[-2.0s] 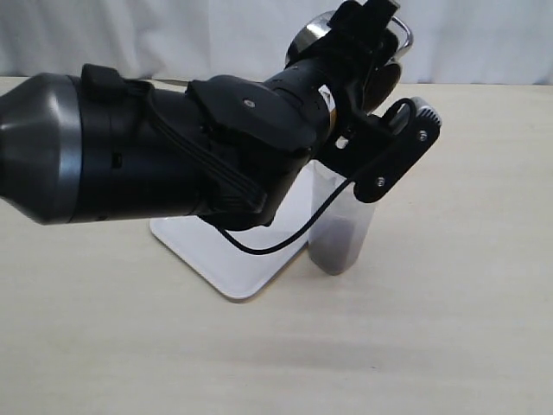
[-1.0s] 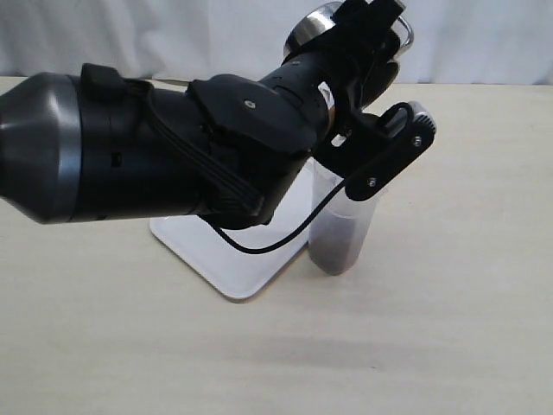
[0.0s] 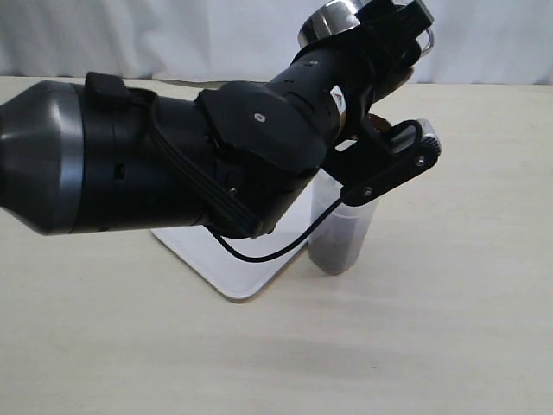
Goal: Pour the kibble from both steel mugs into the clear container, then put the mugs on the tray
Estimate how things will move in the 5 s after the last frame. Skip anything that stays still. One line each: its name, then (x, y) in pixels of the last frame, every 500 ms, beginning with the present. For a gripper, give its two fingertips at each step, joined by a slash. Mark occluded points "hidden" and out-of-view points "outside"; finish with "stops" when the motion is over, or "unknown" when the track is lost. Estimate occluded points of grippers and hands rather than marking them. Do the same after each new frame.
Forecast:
steel mug: (353, 48) (356, 47) (363, 50) (364, 52) (342, 54) (303, 60) (219, 86) (107, 131) (103, 202) (102, 208) (101, 213)
robot's left gripper: (384, 35)/(332, 77) (387, 40)/(330, 72) (398, 52)/(336, 73) (400, 54)/(337, 72) (397, 56)/(335, 75) (305, 33)/(303, 98) (179, 67)/(215, 113) (69, 110)/(112, 131) (95, 190)/(131, 207) (95, 193)/(133, 213) (89, 204)/(130, 226)

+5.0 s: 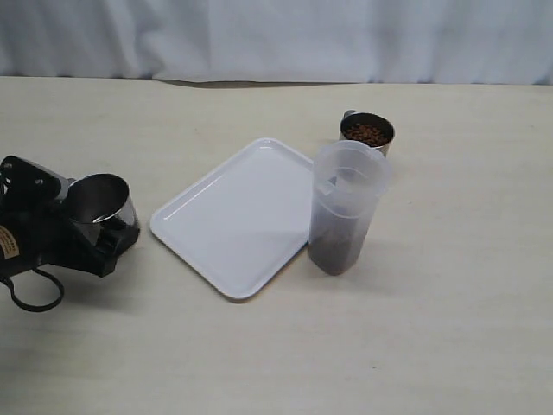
robot's left gripper: (89, 204)/(130, 226) (56, 180)/(104, 205) (14, 168)/(71, 181) (21, 150)/(22, 150) outside outside stops
robot's right gripper: outside outside outside outside outside outside outside outside outside outside (505, 195)/(510, 194)

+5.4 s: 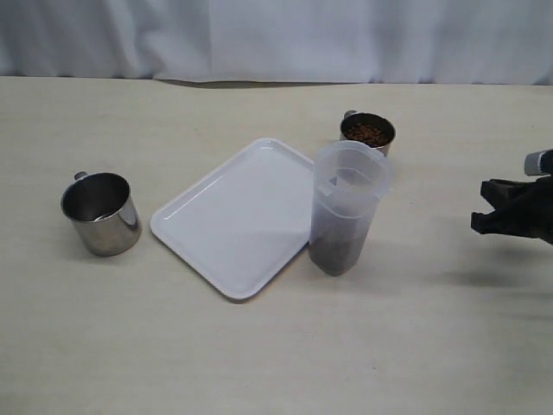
steel mug: (365, 145) (365, 145) (365, 145) (365, 145) (365, 142) (366, 140) (369, 139) (372, 137) (373, 136) (373, 136) (378, 133)
robot's right gripper: (484, 187)/(488, 186) (419, 180)/(431, 173) (389, 176)/(420, 157) (368, 169)/(399, 146) (363, 161)/(394, 140) (351, 151)/(383, 131) (352, 150)/(385, 130) (354, 152)/(387, 135) (354, 152)/(388, 135) (354, 151)/(388, 134) (355, 143)/(388, 128)

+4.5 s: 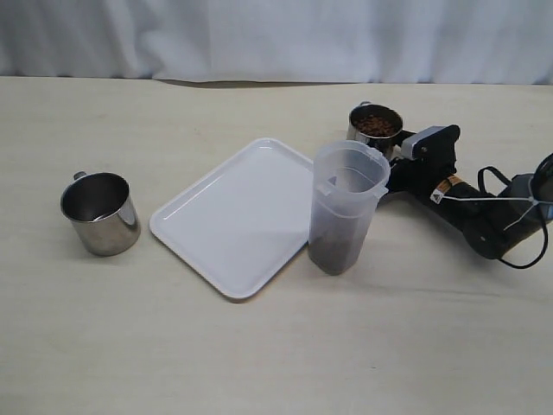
steel mug: (373, 136) (378, 133) (392, 130) (462, 94) (521, 93) (528, 87) (485, 106) (470, 109) (472, 114) (475, 121) (472, 121)
robot's right gripper: (354, 151)/(388, 134) (355, 143)/(388, 128) (363, 139)/(392, 128) (433, 85)/(472, 67) (491, 121)/(547, 94) (496, 110)/(549, 75) (449, 129)/(498, 90) (433, 128)/(481, 92) (441, 110)/(492, 77) (451, 137)/(504, 100) (460, 143)/(507, 98)

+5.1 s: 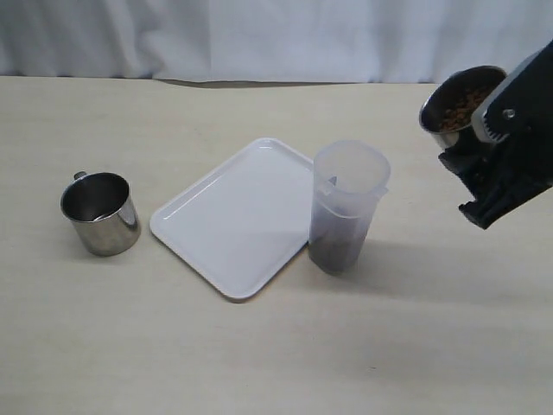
steel mug: (471, 120) (445, 105) (436, 111) (428, 115) (423, 116) (415, 116) (402, 117) (410, 116) (411, 112) (408, 109) (406, 106)
robot's right gripper: (453, 148)/(498, 101) (434, 141)/(472, 85) (427, 152)/(455, 97) (422, 147)/(442, 89) (424, 138)/(439, 77) (409, 149)/(420, 91) (401, 141)/(409, 82) (416, 141)/(416, 82) (417, 134)/(416, 75) (415, 133)/(411, 74) (413, 128)/(407, 69)

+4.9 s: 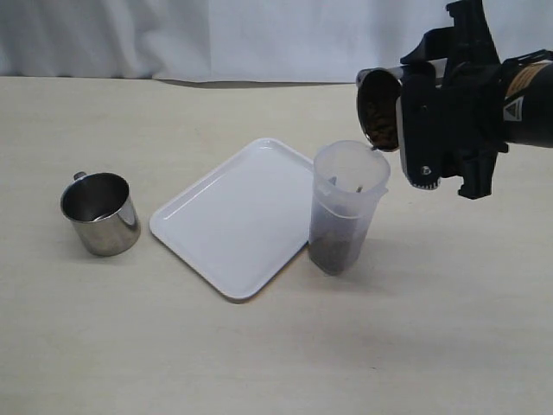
steel mug: (406, 106) (404, 104) (401, 100) (399, 97) (396, 93) (393, 90) (391, 87) (389, 84) (387, 82) (384, 79) (381, 75)
robot's right gripper: (413, 129)/(408, 70) (412, 125)/(405, 66) (411, 121)/(402, 63) (412, 118)/(399, 61) (411, 112)/(395, 56) (408, 106)/(392, 51) (407, 102)/(388, 48) (408, 100)/(386, 48) (407, 95)/(383, 45) (406, 90)/(379, 42) (402, 84)/(373, 39)

